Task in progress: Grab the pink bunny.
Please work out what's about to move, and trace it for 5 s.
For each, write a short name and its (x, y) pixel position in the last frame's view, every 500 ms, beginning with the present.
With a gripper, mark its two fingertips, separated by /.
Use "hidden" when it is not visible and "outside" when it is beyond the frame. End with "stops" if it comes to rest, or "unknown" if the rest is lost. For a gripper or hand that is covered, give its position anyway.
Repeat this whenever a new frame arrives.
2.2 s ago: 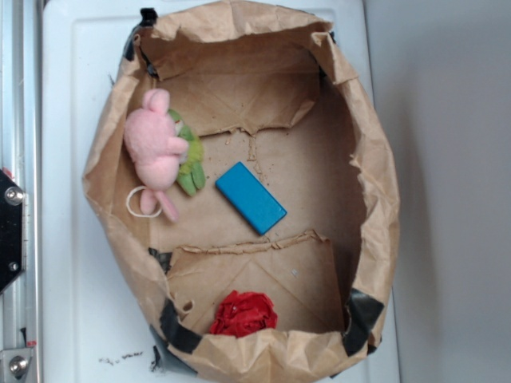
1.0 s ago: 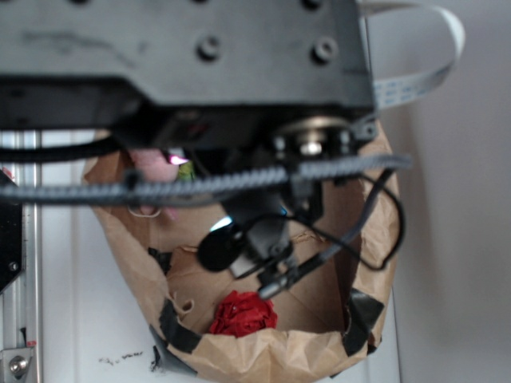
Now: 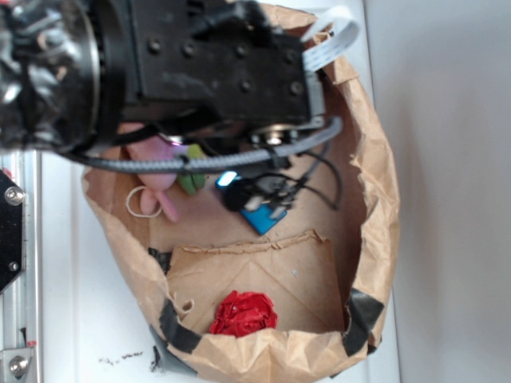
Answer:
pink plush bunny: (155, 152) hidden hidden hidden (155, 151) (154, 149) (144, 148) (135, 153) (132, 156) hidden (147, 155)
brown paper bag: (244, 191) (244, 191) (244, 191) (244, 191) (244, 191) (244, 192) (243, 199) (239, 204) (237, 202) (241, 196) (241, 195)
small black foam cap: (235, 197) (196, 209) (158, 222) hidden hidden hidden hidden hidden hidden hidden (196, 292)
black robot gripper: (254, 195)/(208, 129) (221, 208)/(193, 130) (189, 220)/(178, 131) (180, 219)/(170, 126) (183, 212)/(165, 121) (175, 209)/(156, 121) (152, 211)/(132, 132) (132, 220)/(111, 150) (128, 227)/(113, 150) (153, 222)/(149, 124) (203, 195)/(193, 100)

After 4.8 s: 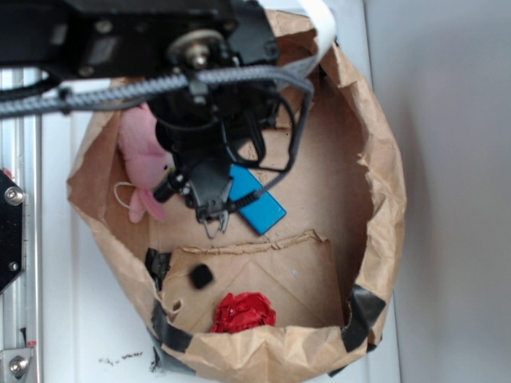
small black foam cap: (200, 276) (192, 314) (193, 334) hidden hidden hidden hidden hidden hidden hidden hidden
black robot gripper: (204, 195)/(192, 100) (202, 196)/(194, 101) (191, 207)/(186, 113) (170, 224)/(173, 130) (157, 225)/(173, 132) (148, 221)/(172, 133) (136, 219)/(176, 144) (144, 219)/(182, 144) (150, 220)/(192, 150) (155, 220)/(196, 153) (117, 211)/(168, 136)

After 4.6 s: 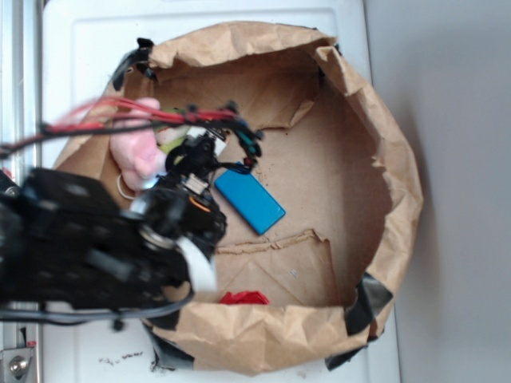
pink plush bunny: (139, 155) (137, 156) (137, 157) (138, 157) (140, 157) (142, 160) (151, 160) (156, 161) (155, 162) (142, 183) (155, 188)
green plush frog: (179, 152) (180, 153) (180, 153) (180, 153) (180, 153) (180, 155) hidden hidden hidden (193, 155) (196, 155)
black robot gripper: (156, 220)/(197, 153) (107, 208)/(161, 131) (89, 193)/(148, 115) (112, 179)/(165, 111) (120, 190)/(174, 118) (121, 199)/(169, 131) (133, 191)/(176, 137) (141, 188)/(175, 149) (141, 188)/(171, 155) (134, 213)/(163, 174) (151, 218)/(176, 176)

